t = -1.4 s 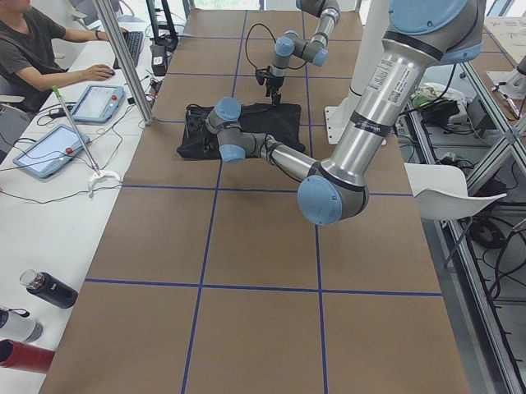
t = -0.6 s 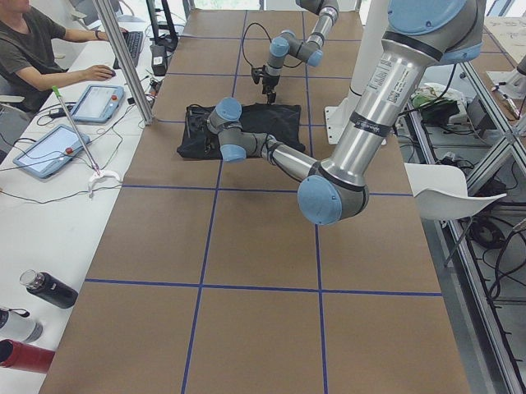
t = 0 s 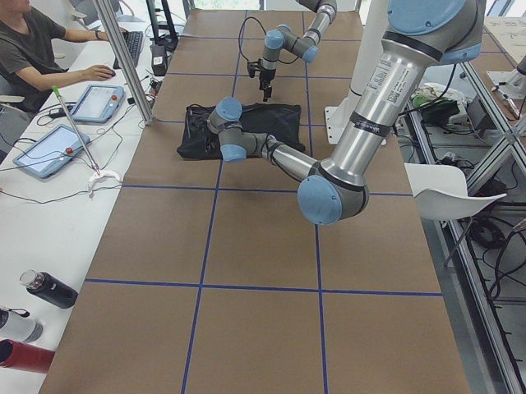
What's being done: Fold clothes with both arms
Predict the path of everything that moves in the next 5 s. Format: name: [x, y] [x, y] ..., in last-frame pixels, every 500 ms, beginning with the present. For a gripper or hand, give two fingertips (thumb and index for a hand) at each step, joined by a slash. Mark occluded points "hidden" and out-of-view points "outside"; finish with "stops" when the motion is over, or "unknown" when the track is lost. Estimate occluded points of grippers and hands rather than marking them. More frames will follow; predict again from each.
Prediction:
seated operator's left hand in image: [106, 71]/[114, 73] [108, 63]/[115, 66] [109, 56]/[116, 59] [111, 48]/[117, 52] [110, 55]/[117, 59] [108, 64]/[116, 67] [107, 70]/[115, 73] stops
robot's right gripper: [267, 100]/[263, 90] [265, 99]/[261, 89] [261, 106]/[257, 95] [258, 110]/[255, 99] [257, 108]/[253, 96] [254, 104]/[251, 92] [250, 98]/[247, 87] [243, 98]/[240, 87] [231, 107]/[228, 95] [228, 111]/[226, 98] [229, 111]/[226, 99]

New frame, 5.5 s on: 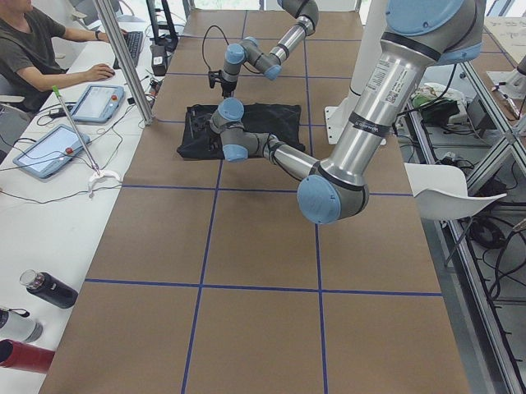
seated operator's left hand in image: [107, 69]/[115, 72] [106, 67]/[113, 68] [104, 65]/[111, 64] [103, 63]/[110, 60] [104, 66]/[112, 67] [105, 69]/[114, 72] stops
robot's left gripper: [209, 149]/[206, 129] [209, 147]/[206, 127] [211, 141]/[209, 121] [226, 129]/[224, 108] [254, 124]/[249, 104] [279, 139]/[272, 120] [296, 150]/[288, 132] [300, 150]/[293, 133] [301, 150]/[295, 136] [299, 147]/[295, 138] [298, 147]/[296, 141]
robot's right gripper: [228, 108]/[225, 96] [226, 104]/[224, 92] [225, 93]/[224, 84] [238, 82]/[238, 76] [253, 79]/[253, 74] [261, 82]/[262, 79] [264, 81]/[266, 79] stops

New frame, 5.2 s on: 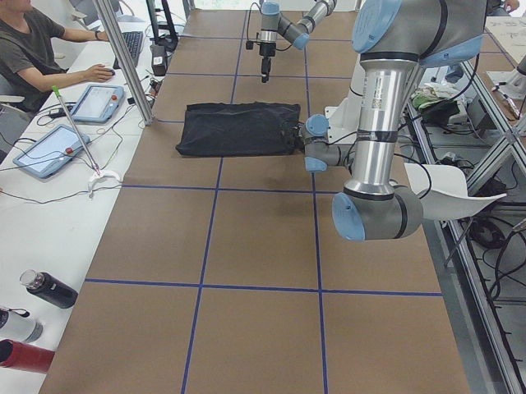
seated operator's right hand in image: [118, 38]/[124, 34] [118, 38]/[124, 34] [118, 38]/[124, 34] [118, 38]/[124, 34] [118, 38]/[124, 34] [118, 38]/[124, 34] [118, 38]/[124, 34] [118, 38]/[124, 34] [117, 37]/[122, 34] [82, 30]/[86, 25] [48, 23]/[50, 16]
robot's right gripper: [266, 82]/[268, 80] [272, 91]/[276, 88] [282, 103]/[287, 99] [288, 107]/[292, 101] [290, 107]/[295, 101] [292, 108]/[297, 101] stops

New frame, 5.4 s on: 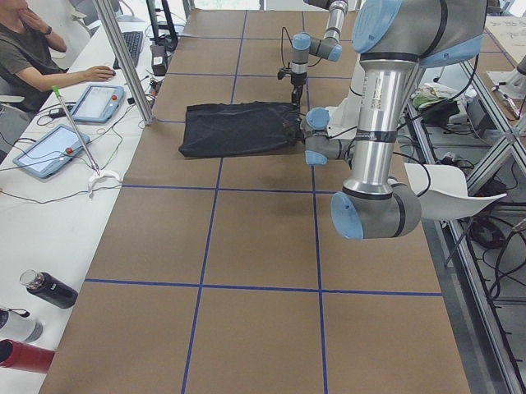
black garment: [241, 129] [242, 129] [242, 128] [248, 126] [258, 124] [268, 123] [263, 122] [257, 122] [251, 122] [243, 122] [240, 123]
seated operator's left hand in image: [107, 70]/[115, 73] [107, 70]/[115, 73] [107, 70]/[115, 73] [106, 69]/[115, 73] [106, 69]/[114, 72] [106, 69]/[114, 72] [110, 60]/[118, 63] [114, 51]/[122, 52] [119, 41]/[126, 41] [112, 51]/[119, 50] [108, 60]/[115, 59]
seated operator's right hand in image: [21, 17]/[21, 9] [21, 19]/[21, 10] [21, 20]/[21, 12] [72, 28]/[76, 23] [109, 32]/[116, 29] [123, 33]/[131, 29] [124, 34]/[132, 31] [124, 36]/[132, 34] [124, 37]/[132, 36] [122, 37]/[130, 34] [121, 36]/[128, 33]
robot's left gripper: [300, 135]/[300, 135] [300, 135]/[300, 135] [301, 132]/[300, 132] [304, 129]/[303, 128] [310, 129]/[310, 129] [324, 127]/[324, 126] [322, 120]/[322, 120] [296, 114]/[296, 113] [259, 113]/[258, 112] [231, 117]/[231, 116] [221, 122]/[221, 121]
robot's right gripper: [297, 109]/[299, 104] [297, 107]/[298, 106] [298, 105]/[298, 105] [305, 97]/[305, 97] [317, 90]/[317, 90] [328, 87]/[328, 87] [316, 84]/[316, 84] [289, 82]/[289, 82] [268, 77]/[268, 77] [248, 78]/[248, 78] [234, 83]/[234, 83]

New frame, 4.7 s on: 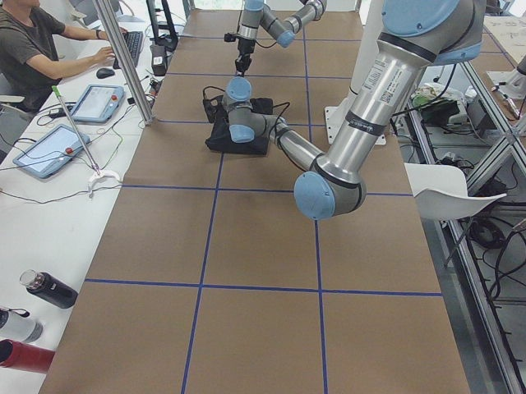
seated operator's left hand in image: [108, 57]/[115, 55] [108, 62]/[115, 62] [107, 66]/[115, 68] stops
robot's left gripper: [226, 118]/[225, 117] [220, 124]/[220, 123] [217, 128]/[217, 127] [218, 134]/[214, 122] [219, 133]/[213, 114] [219, 132]/[214, 113] [221, 145]/[216, 126] stops
robot's right gripper: [242, 79]/[242, 79] [231, 85]/[231, 85] [228, 88]/[229, 88] [222, 85]/[229, 83] [223, 84]/[230, 81] [238, 98]/[236, 91] [245, 104]/[239, 96] [244, 106]/[240, 100] [245, 109]/[241, 104] [247, 112]/[243, 107] [248, 112]/[244, 108]

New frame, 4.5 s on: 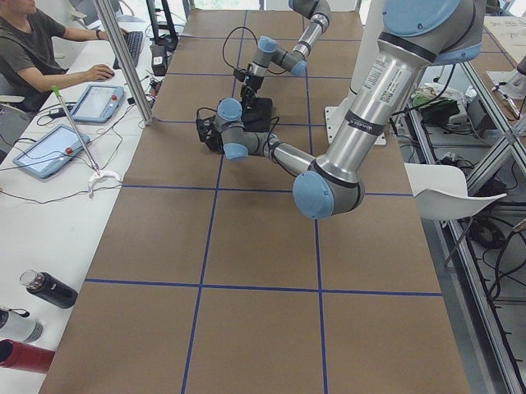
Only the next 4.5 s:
robot's right gripper: [248, 112]/[243, 107] [248, 113]/[244, 108] [247, 113]/[244, 109] [245, 110]/[245, 110] [240, 103]/[240, 103] [234, 100]/[234, 100] [231, 100]/[231, 99] [223, 96]/[223, 96] [218, 95]/[218, 95] [218, 94]/[215, 88]

